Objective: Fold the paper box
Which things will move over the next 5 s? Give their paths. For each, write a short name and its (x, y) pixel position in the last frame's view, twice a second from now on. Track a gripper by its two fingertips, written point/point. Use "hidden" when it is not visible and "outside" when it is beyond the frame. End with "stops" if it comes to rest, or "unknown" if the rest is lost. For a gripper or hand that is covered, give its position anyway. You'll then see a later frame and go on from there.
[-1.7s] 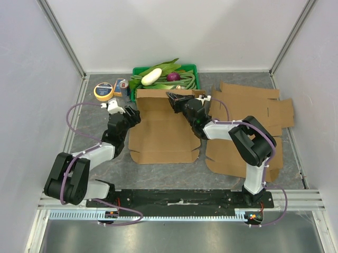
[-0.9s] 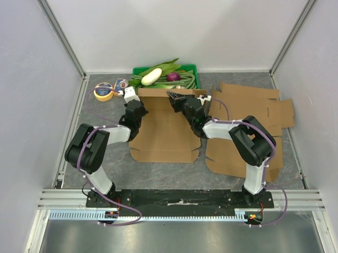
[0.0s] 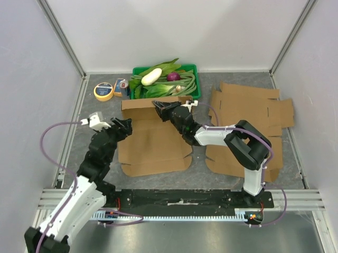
robot's left gripper: (119, 123)/(130, 119) (130, 111)/(140, 108) (154, 86)/(162, 86) (152, 93)/(158, 94) (148, 98)/(157, 98) (121, 121)/(131, 118) (118, 117)/(126, 115) (123, 111)/(126, 110) (124, 111)/(124, 111) (123, 113)/(123, 113) (123, 114)/(123, 114)
robot's right gripper: (154, 102)/(154, 102) (169, 111)/(180, 117) (193, 98)/(205, 96) (176, 87)/(187, 86) (171, 92)/(180, 93) (172, 94)/(183, 94) (170, 91)/(181, 90) (171, 92)/(180, 92) (170, 97)/(171, 98) (176, 102)/(185, 104) (184, 122)/(184, 122)

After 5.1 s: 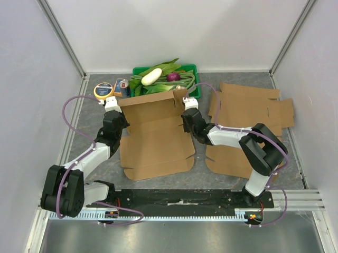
robot's right gripper: (187, 122)/(187, 122) (191, 129)/(191, 129) (183, 119)/(183, 119) (191, 117)/(191, 117) (188, 121)/(188, 121) (176, 121)/(176, 121) (181, 123)/(182, 123) (189, 92)/(201, 85) (185, 96)/(191, 88) (184, 95)/(184, 95) (180, 103)/(180, 103)

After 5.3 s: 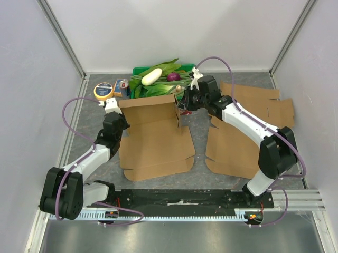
robot's right gripper: (178, 106)/(179, 106) (181, 104)/(185, 103) (202, 88)/(211, 86) (185, 111)/(189, 104) (178, 116)/(182, 111) (173, 114)/(177, 111) (171, 108)/(174, 105) (168, 106)/(173, 102) (170, 105)/(173, 104) (174, 105)/(174, 105) (177, 110)/(178, 110)

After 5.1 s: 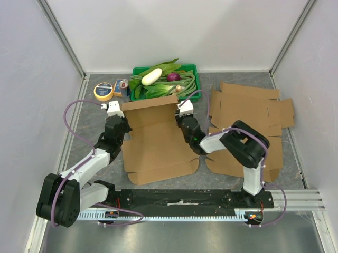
brown cardboard box: (158, 140) (159, 140) (158, 140) (158, 140) (158, 139) (154, 135) (155, 142) stops
robot's left gripper: (125, 119)/(125, 119) (126, 119)/(126, 119) (120, 123)/(130, 120) (121, 124)/(129, 121) (122, 123)/(130, 121) (127, 114)/(127, 114) (125, 123)/(125, 123) (117, 122)/(132, 115) (112, 109)/(126, 103) (129, 102)/(142, 101) (164, 152)/(175, 159)
robot's right gripper: (178, 111)/(184, 110) (176, 118)/(187, 112) (179, 117)/(194, 112) (182, 126)/(195, 120) (175, 116)/(185, 112) (178, 109)/(178, 109) (176, 112)/(176, 112) (174, 113)/(176, 112) (170, 116)/(181, 111) (192, 129)/(205, 126) (190, 151)/(197, 149)

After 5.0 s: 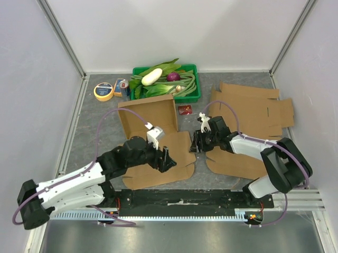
brown cardboard box: (154, 142) (154, 142) (154, 139) (149, 133) (162, 130) (164, 123) (154, 129) (151, 132) (149, 129) (150, 132) (151, 131)
robot's left gripper: (165, 154)/(176, 162) (174, 162)/(185, 175) (174, 165)/(181, 179) (172, 162)/(172, 162) (186, 146)/(186, 146) (168, 100)/(168, 100) (149, 91)/(149, 91) (136, 93)/(136, 93) (120, 117)/(133, 103) (140, 96)/(150, 110) (153, 98)/(155, 104)
robot's right gripper: (189, 151)/(196, 149) (189, 148)/(189, 148) (190, 147)/(190, 147) (188, 142)/(193, 146) (205, 104)/(218, 105) (191, 130)/(203, 123) (178, 128)/(189, 112) (164, 118)/(172, 109) (166, 107)/(166, 107) (165, 108)/(165, 108) (166, 104)/(166, 104)

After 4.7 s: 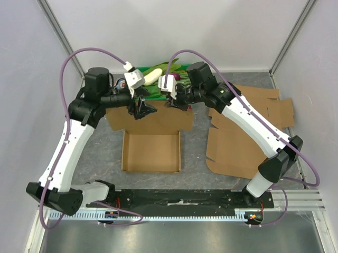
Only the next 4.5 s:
brown cardboard box: (151, 134) (152, 129) (153, 126) (154, 129) (154, 130) (154, 130) (155, 131) (151, 129) (140, 126) (133, 125)
robot's left gripper: (151, 94)/(157, 109) (153, 101)/(153, 101) (149, 96)/(153, 102) (128, 108)/(139, 107) (109, 117)/(117, 111) (120, 107)/(123, 103) (129, 105)/(129, 105) (123, 100)/(123, 100) (105, 106)/(105, 106) (96, 107)/(96, 107)
robot's right gripper: (166, 105)/(166, 105) (165, 105)/(167, 98) (197, 84)/(211, 80) (198, 99)/(206, 99) (193, 108)/(199, 108) (191, 105)/(196, 105) (192, 105)/(196, 105) (197, 105)/(205, 106) (180, 105)/(193, 102) (179, 113)/(193, 108)

